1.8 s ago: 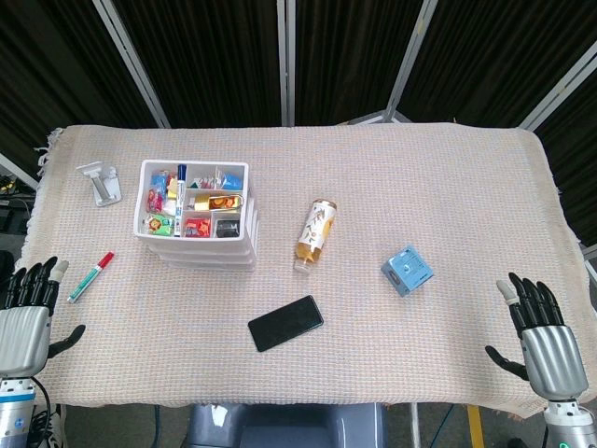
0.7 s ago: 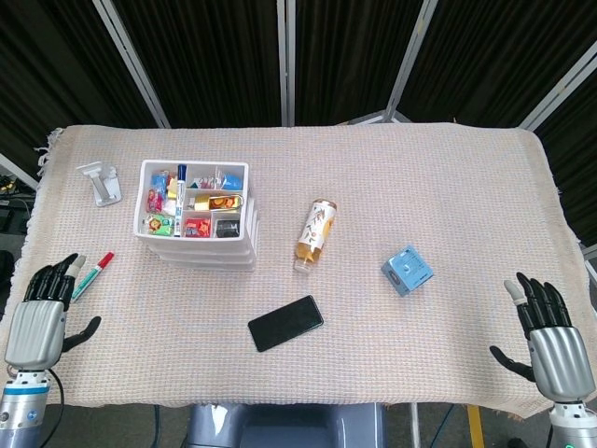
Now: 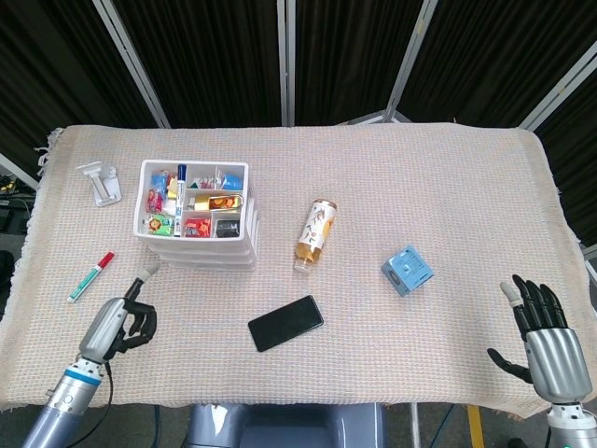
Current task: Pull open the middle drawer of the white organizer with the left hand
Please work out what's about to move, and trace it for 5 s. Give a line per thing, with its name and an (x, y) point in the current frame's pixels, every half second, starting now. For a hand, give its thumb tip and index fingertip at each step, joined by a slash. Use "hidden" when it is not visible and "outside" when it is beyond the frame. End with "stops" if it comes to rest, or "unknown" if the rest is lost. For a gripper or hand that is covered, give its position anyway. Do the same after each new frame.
clear plastic drawer: (201, 226) (201, 226) (201, 226) (201, 226) (201, 226) (202, 226) (202, 231) (202, 238) stops
left robot hand: (152, 309)/(157, 265) (177, 304)/(182, 263) (193, 298)/(199, 258) (197, 291)/(203, 251) (202, 287)/(209, 250) (207, 287)/(215, 251) (208, 294)/(216, 258) (204, 304)/(214, 268) (188, 315)/(202, 278) (164, 316)/(179, 280) (148, 298)/(160, 265)
right robot hand: (489, 350)/(502, 284) (489, 350)/(503, 283) (489, 350)/(503, 283) (489, 350)/(502, 284) (488, 350)/(502, 284) (488, 351)/(501, 284) (488, 351)/(500, 285) (487, 352)/(499, 285) (486, 354)/(497, 287) (484, 356)/(494, 289) (482, 357)/(491, 290)

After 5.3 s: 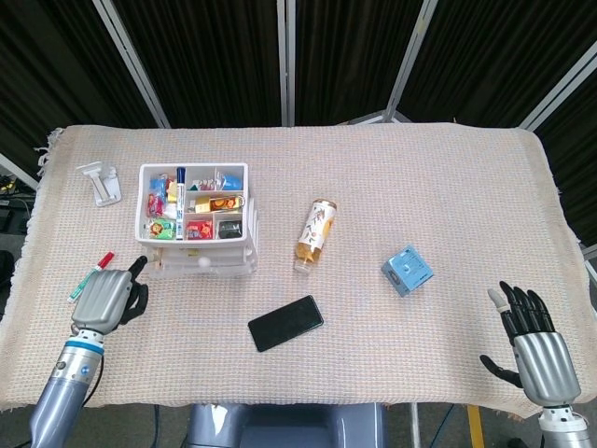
clear plastic drawer: (201, 241) (200, 248) (200, 262) (201, 271) stops
yellow binder clip: (192, 250) (191, 257) (191, 273) (192, 282) (193, 279) (193, 279) (193, 279) hidden hidden hidden hidden
small white ball: (204, 262) (205, 270) (208, 286) (210, 294) (205, 291) (194, 295) (181, 298) hidden hidden hidden hidden
left robot hand: (145, 287)/(158, 259) (157, 290)/(170, 274) (160, 305)/(172, 296) (160, 317)/(173, 303) (153, 308)/(166, 275) (157, 297)/(172, 262) (184, 288)/(202, 270) (190, 287)/(205, 276) stops

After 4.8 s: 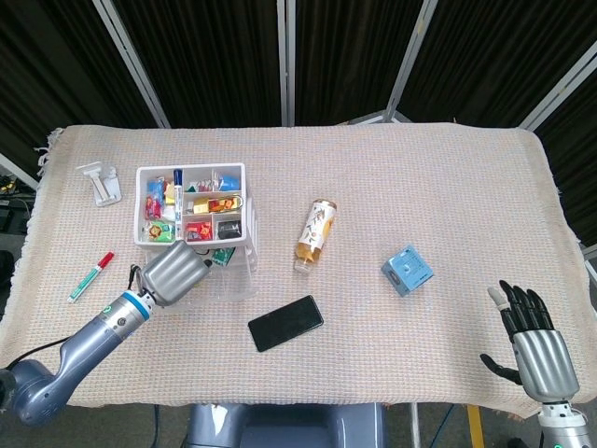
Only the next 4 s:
yellow binder clip: hidden hidden hidden hidden (201, 268) (157, 281) (126, 297) (138, 313) (148, 339)
left robot hand: (193, 285)/(202, 273) (195, 285)/(203, 274) (194, 283)/(202, 274) (193, 279)/(200, 271) (196, 272)/(204, 265) (152, 285)/(161, 276) (119, 300)/(127, 291) (128, 307)/(137, 294) (125, 309)/(134, 278)

